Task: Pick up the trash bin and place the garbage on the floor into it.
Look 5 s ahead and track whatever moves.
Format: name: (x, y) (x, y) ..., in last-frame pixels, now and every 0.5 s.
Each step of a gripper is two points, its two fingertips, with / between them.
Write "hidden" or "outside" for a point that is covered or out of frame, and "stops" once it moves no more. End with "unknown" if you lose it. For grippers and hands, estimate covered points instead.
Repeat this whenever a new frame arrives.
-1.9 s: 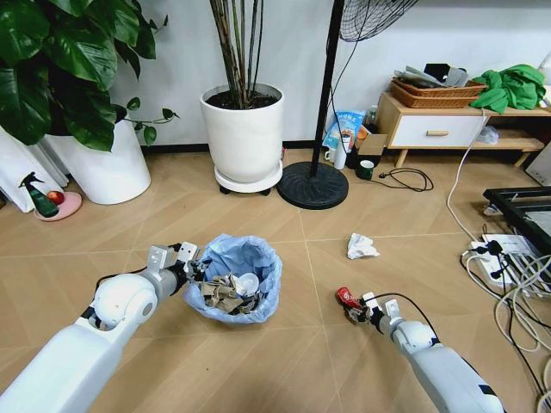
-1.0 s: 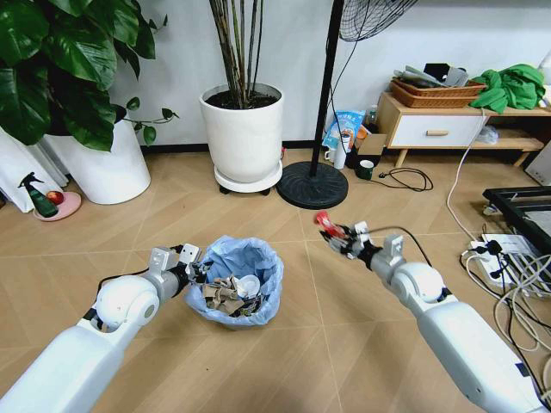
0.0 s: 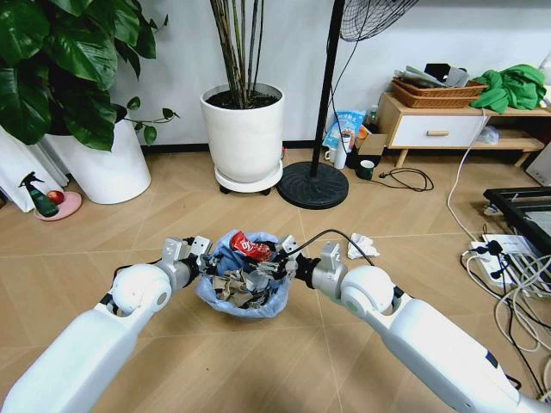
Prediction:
trash bin with blue liner: (242, 274) (232, 271) (221, 268) (220, 269) (220, 270) (222, 270) (224, 270) (225, 270) (225, 270) stops
crushed red can: (250, 247) (245, 258) (240, 268) (238, 270) (239, 271) (241, 271) (242, 270) (243, 270) (244, 270) stops
crumpled white paper: (362, 247) hidden hidden (362, 247) (364, 253) (367, 263) (371, 273) (379, 292) (383, 306) stops
robot's left gripper: (221, 257)/(221, 257) (220, 256)/(220, 256) (199, 252)/(199, 252) (195, 253)/(195, 253) (198, 254)/(198, 254) (199, 253)/(199, 253) (199, 254)/(200, 254) (200, 254)/(200, 254) (201, 254)/(201, 254) (204, 253)/(204, 253) (207, 254)/(207, 254)
robot's right gripper: (256, 244)/(244, 258) (263, 237)/(242, 260) (310, 204)/(284, 219) (387, 220)/(357, 226) (424, 246)/(391, 249) (425, 246)/(392, 249) (420, 249)/(388, 253) (417, 252)/(385, 256) (416, 266)/(387, 268) (401, 278)/(375, 279) (398, 298)/(373, 298)

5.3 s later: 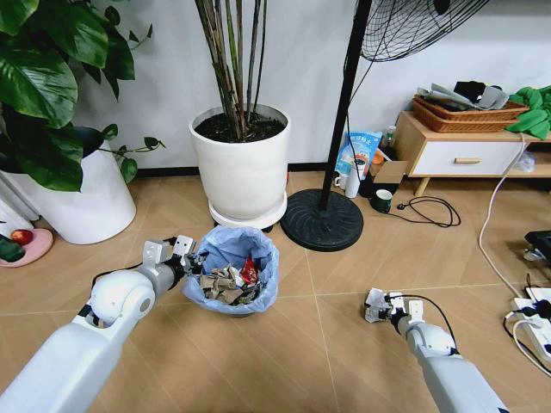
crumpled white paper: (381, 306) (380, 308) (385, 301) (374, 237) (306, 200) (242, 219) (244, 243) (245, 260) stops
robot's right gripper: (391, 303)/(367, 303) (384, 306)/(370, 306) (380, 301)/(378, 301) (376, 243)/(375, 243) (291, 194)/(291, 194) (233, 215)/(233, 215) (235, 232)/(229, 237) (245, 224)/(226, 240) (299, 202)/(273, 215) (374, 210)/(343, 217) (406, 252)/(371, 255)

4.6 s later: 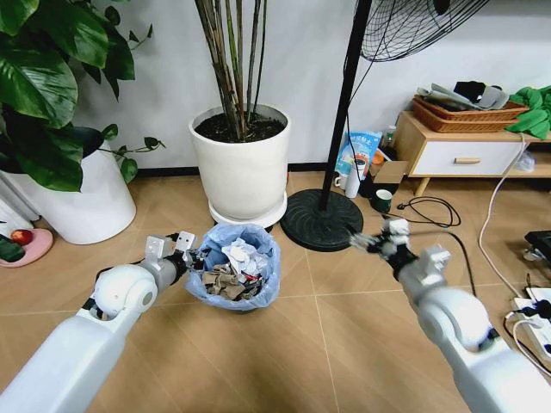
robot's right gripper: (387, 222)/(354, 228) (407, 256)/(371, 258) (399, 255)/(363, 259) (395, 257)/(359, 261) (391, 258)/(356, 263) (387, 260)/(351, 265) (386, 261)/(350, 266) (387, 263)/(352, 268) stops

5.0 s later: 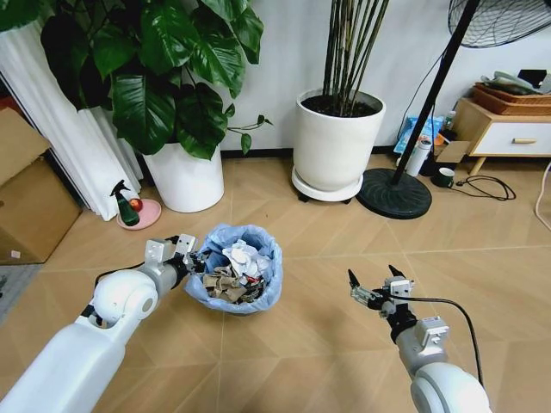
trash bin with blue liner: (233, 269) (235, 268) (235, 269) (234, 269) (234, 269) (234, 269) (235, 270) (234, 270) (214, 286) (208, 298) (208, 301)
crushed red can: (251, 274) (252, 274) (252, 274) (251, 274) (251, 274) (251, 274) (252, 275) (251, 276) (233, 291) (227, 300) (223, 301)
crumpled white paper: (245, 259) (246, 258) (246, 259) (246, 259) (246, 259) (246, 259) (246, 259) (245, 260) (226, 274) (219, 285) (215, 286)
robot's left gripper: (210, 253)/(210, 253) (210, 252)/(210, 252) (210, 253)/(210, 253) (210, 253)/(210, 253) (210, 253)/(210, 253) (210, 253)/(210, 253) (210, 253)/(210, 253) (210, 254)/(211, 254) (190, 269)/(190, 269) (179, 289)/(180, 289) (181, 288)/(181, 288)

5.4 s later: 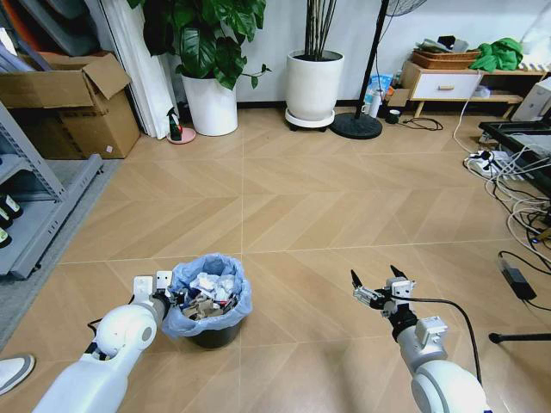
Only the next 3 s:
robot's left gripper: (176, 289)/(187, 289) (165, 282)/(193, 281) (155, 263)/(187, 259) (140, 265)/(180, 260) (143, 263)/(185, 257) stops
robot's right gripper: (388, 267)/(354, 272) (389, 266)/(355, 270) (408, 255)/(372, 257) (433, 263)/(390, 264) (444, 253)/(396, 254) stops

